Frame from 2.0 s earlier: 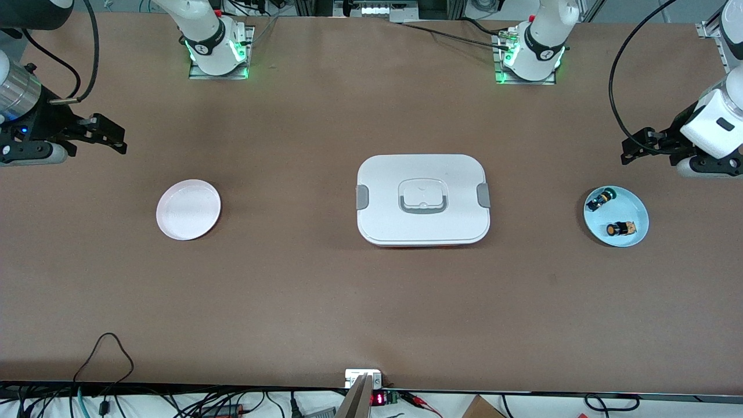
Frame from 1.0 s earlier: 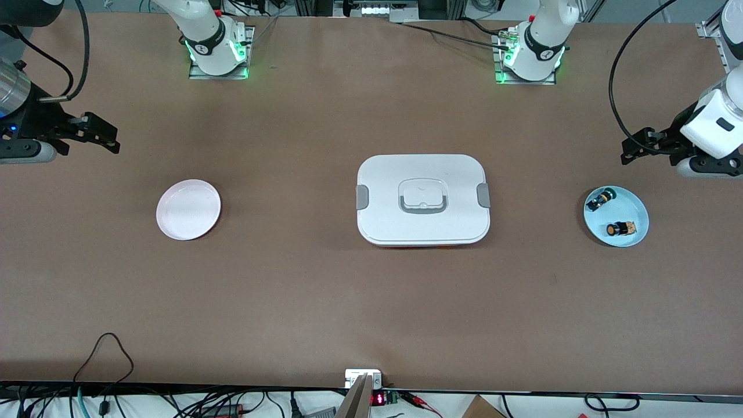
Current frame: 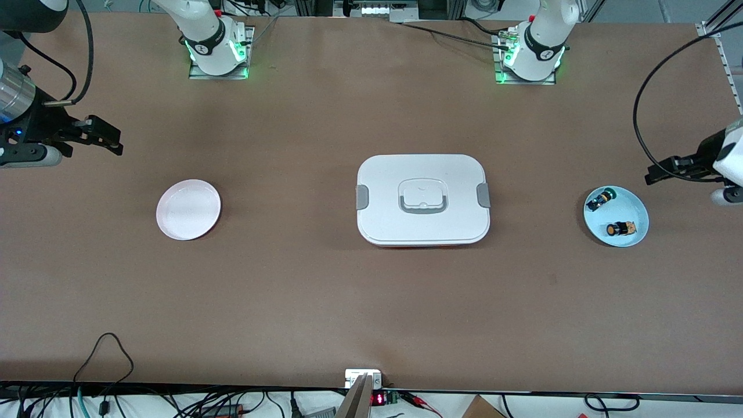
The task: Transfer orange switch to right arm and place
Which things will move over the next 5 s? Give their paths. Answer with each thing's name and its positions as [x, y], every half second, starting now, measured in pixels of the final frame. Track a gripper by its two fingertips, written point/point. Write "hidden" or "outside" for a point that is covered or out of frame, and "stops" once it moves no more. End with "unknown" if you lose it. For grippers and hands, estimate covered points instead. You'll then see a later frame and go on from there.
robot's left gripper: [648, 182]/[689, 178] [651, 211]/[687, 204] [631, 226]/[664, 220] [619, 228]/[647, 223] [613, 229]/[641, 226] [612, 228]/[640, 225] [609, 228]/[636, 225] [605, 229]/[631, 226] [608, 232]/[635, 230] [607, 231]/[628, 232] [608, 228]/[629, 229]
robot's right gripper: [72, 151]/[119, 150] [87, 160]/[132, 158] [103, 166]/[146, 164] [105, 167]/[147, 164] [106, 168]/[147, 165] [130, 167]/[170, 162] [152, 167]/[189, 160] [169, 165]/[206, 156] [184, 165]/[219, 156] [206, 163]/[239, 152] [222, 163]/[253, 153]

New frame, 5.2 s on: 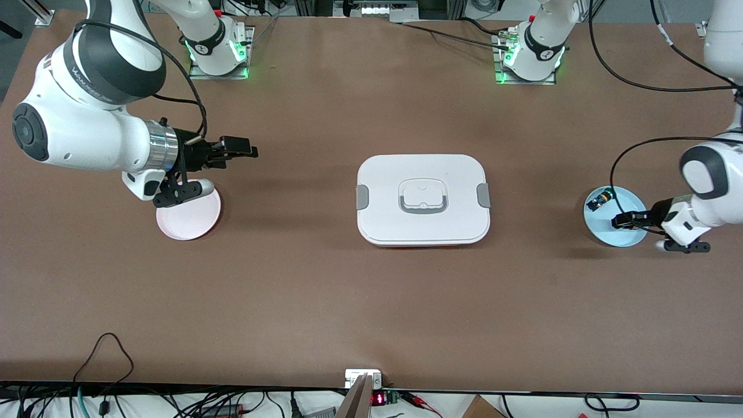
orange and black switch: [623, 222] [610, 208] [569, 197] [512, 188] [452, 178] [382, 169] [367, 168] stops
robot's left gripper: [613, 224]/[633, 225] [610, 206]/[629, 210] [572, 193]/[582, 204] [536, 183]/[535, 207] [446, 160]/[438, 191] [375, 151]/[372, 185] [362, 148]/[361, 183] stops
robot's right gripper: [225, 163]/[255, 153] [257, 156]/[283, 145] [290, 151]/[309, 142] [310, 153]/[323, 148] [320, 148]/[332, 143] [330, 156]/[334, 155] [332, 161]/[332, 170] [338, 177]/[332, 191] [359, 166]/[358, 178] [362, 161]/[361, 174] [368, 156]/[365, 170]

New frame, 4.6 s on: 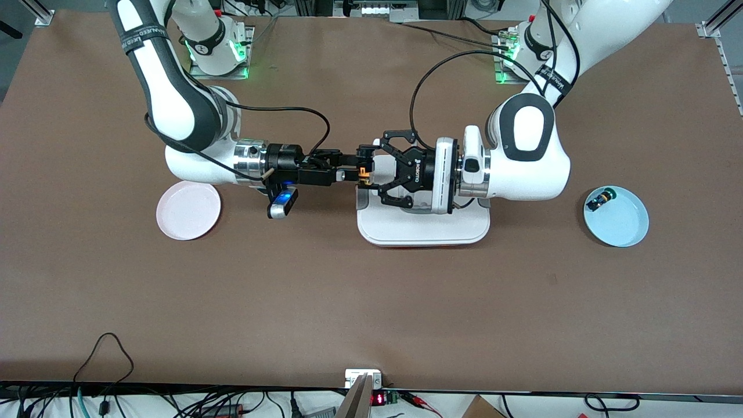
orange and black switch: [365, 167] [365, 167] [365, 167] [365, 167] [366, 166] [369, 164] [362, 169] [339, 178] [313, 176] [291, 172] [257, 179]
robot's left gripper: [359, 149]/[358, 183] [359, 149]/[358, 183] [359, 149]/[358, 183] [359, 149]/[358, 183] [360, 147]/[359, 184] [366, 144]/[365, 190] [378, 136]/[376, 183] [409, 124]/[408, 170] [455, 121]/[461, 160] [509, 145]/[534, 172] [529, 149]/[566, 171]
robot's right gripper: [362, 160]/[360, 174] [369, 156]/[367, 169] [374, 158]/[373, 165] [374, 158]/[374, 165] [376, 157]/[376, 163] [380, 154]/[380, 160] [373, 160]/[372, 165] [347, 170]/[346, 175] [320, 169]/[324, 171] [291, 167]/[302, 162] [259, 175]/[269, 164]

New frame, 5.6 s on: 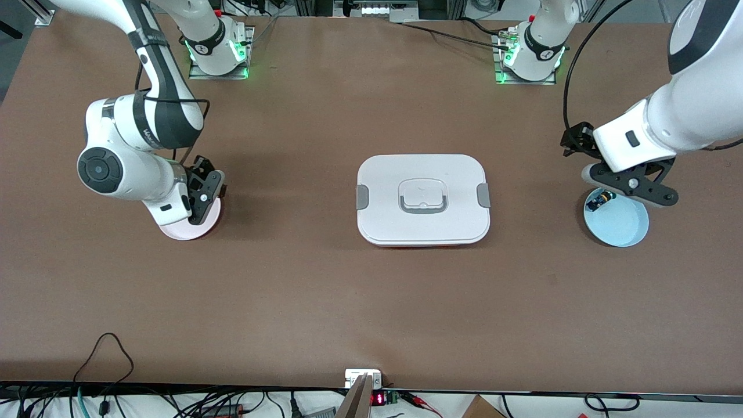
orange and black switch: [214, 187] [200, 200] [189, 210] stops
robot's left gripper: [567, 152]/[612, 168] [589, 157]/[636, 162] [585, 161]/[629, 161] [589, 156]/[635, 155] stops
robot's right gripper: [203, 195]/[210, 181] [186, 216]/[190, 201] [179, 222]/[182, 208] [183, 218]/[185, 204] [177, 219]/[185, 196] [166, 210]/[190, 186] [176, 183]/[209, 172] [152, 173]/[193, 161] [105, 185]/[150, 179] [83, 178]/[130, 175] [92, 175]/[135, 174]

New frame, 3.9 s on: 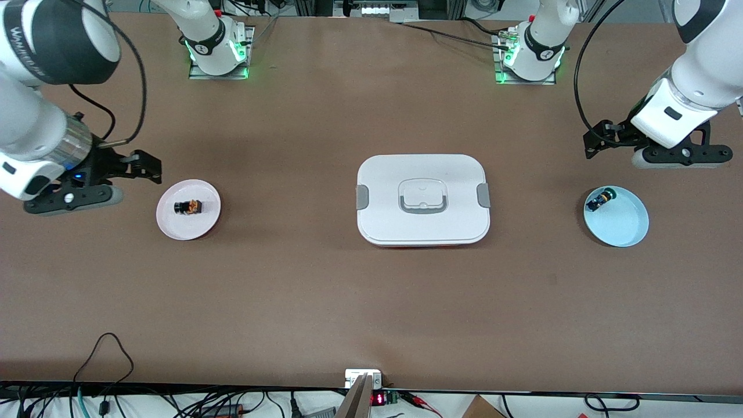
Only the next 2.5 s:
robot's right gripper: [110, 186]/[155, 179] [87, 180]/[134, 176] [91, 176]/[135, 175] [85, 162]/[130, 161] [86, 155]/[131, 153] [78, 154]/[124, 153]

